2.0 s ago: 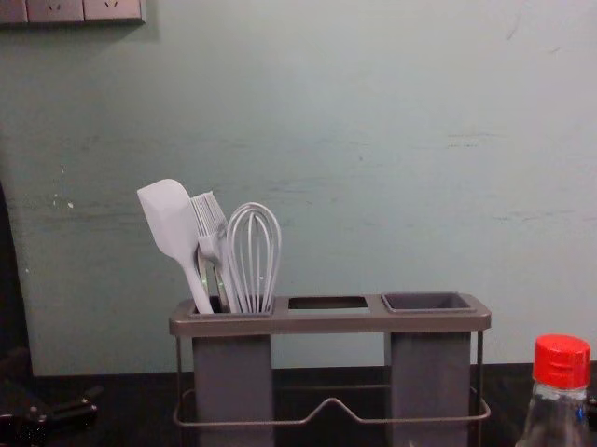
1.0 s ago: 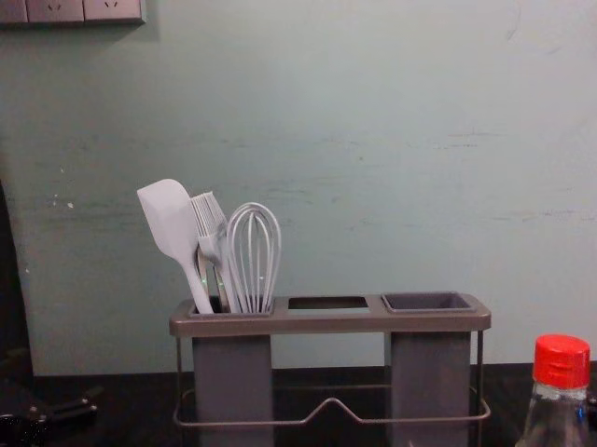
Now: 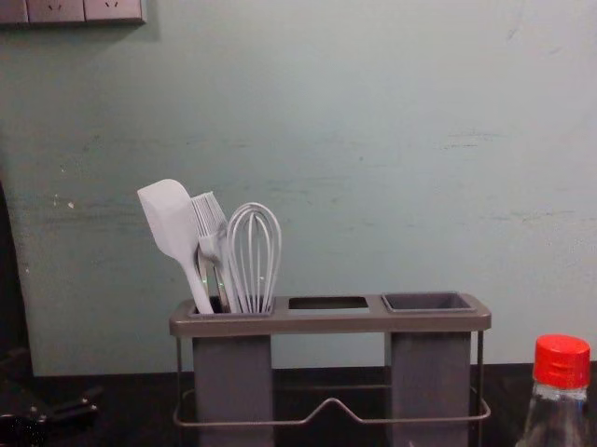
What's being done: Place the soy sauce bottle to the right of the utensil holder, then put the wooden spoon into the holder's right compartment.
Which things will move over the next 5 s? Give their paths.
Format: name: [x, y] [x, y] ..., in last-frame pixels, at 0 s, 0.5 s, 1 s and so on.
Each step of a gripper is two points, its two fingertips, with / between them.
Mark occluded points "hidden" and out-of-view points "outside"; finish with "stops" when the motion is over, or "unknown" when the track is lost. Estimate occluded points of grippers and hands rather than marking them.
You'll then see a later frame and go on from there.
glass soy sauce bottle with red cap: [557, 405] [557, 405] [557, 405] [557, 405] [557, 405] [557, 405] [557, 405] [557, 405] [559, 405] [566, 397] [580, 385]
right gripper: outside outside outside [579, 403]/[595, 363] [534, 394]/[584, 351] [506, 386]/[564, 345] [498, 383]/[557, 343] [500, 378]/[552, 342] [509, 371]/[545, 346] [523, 351]/[551, 333] [552, 319]/[581, 304]

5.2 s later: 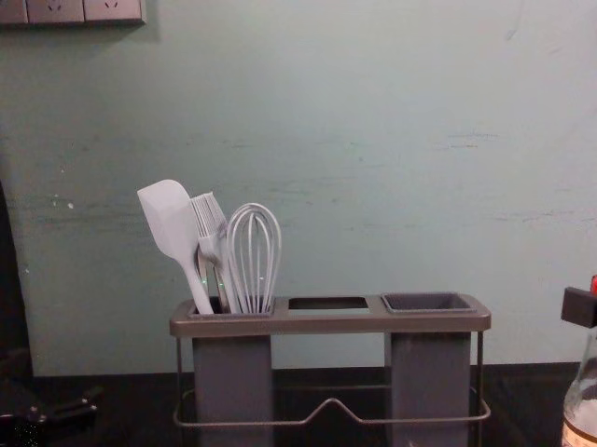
glass soy sauce bottle with red cap: [587, 381] [585, 379] [583, 377] [575, 374] [562, 373] [545, 369] [538, 368] [537, 369] [529, 373] stops
right gripper: [568, 305]/[595, 291] [566, 302]/[595, 289] [563, 300]/[592, 287] [547, 299]/[573, 286] [529, 302]/[552, 289] [512, 297]/[534, 285] [505, 295]/[527, 284] [504, 297]/[527, 285] [496, 294]/[524, 281] [490, 275]/[532, 257] [488, 255]/[538, 233]

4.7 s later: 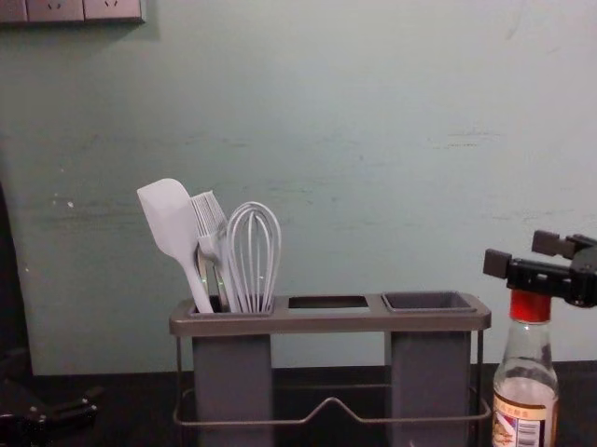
right gripper: [489, 263]/[537, 242] [488, 249]/[538, 227] [489, 259]/[540, 231] [487, 317]/[538, 278] [480, 373]/[530, 329] [479, 375]/[530, 331] [468, 406]/[528, 362] outside outside outside outside

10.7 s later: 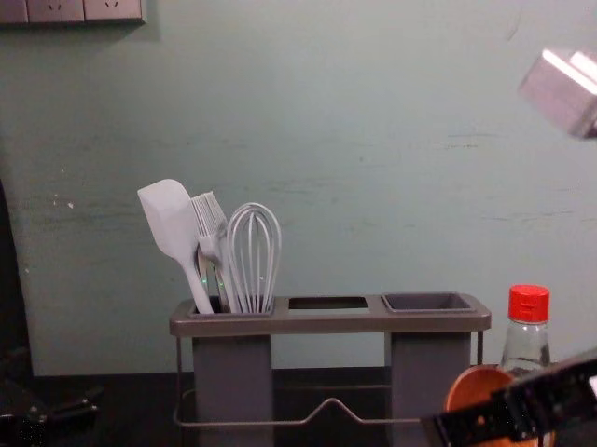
wooden spoon: [491, 433] [496, 396] [502, 365] [504, 363] [502, 362] [508, 287] [517, 175] [509, 114] [478, 106] [455, 123] [437, 143]
right gripper: [429, 434]/[508, 396] [430, 355]/[516, 321] [432, 291]/[524, 259] [434, 288]/[526, 255] [433, 287]/[526, 254] [441, 203]/[536, 166] [453, 76]/[550, 39] [451, 16]/[543, 0] [424, 18]/[506, 2] [402, 42]/[483, 13] [385, 68]/[462, 29]

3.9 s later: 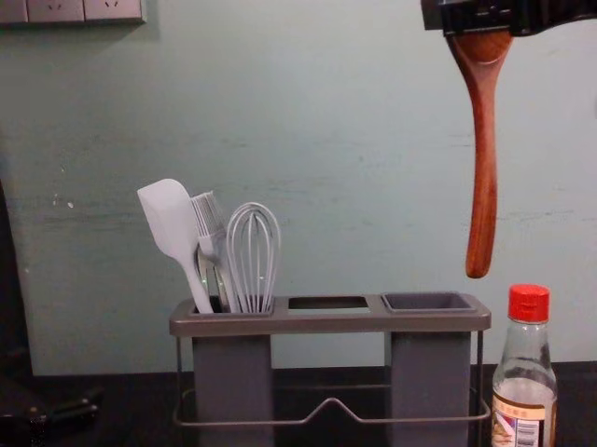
wooden spoon: [482, 102] [460, 119] [437, 136] [433, 172] [432, 212] [431, 249] [433, 276] [427, 298] [409, 318] [405, 318] [404, 318]
right gripper: [428, 13]/[511, 0] [407, 37]/[487, 11] [385, 61]/[464, 22] [382, 96]/[459, 58] [381, 137]/[456, 97] [380, 176]/[453, 134] [381, 205]/[453, 163] [381, 222]/[452, 177] [390, 216]/[462, 164] [434, 201]/[517, 150] outside

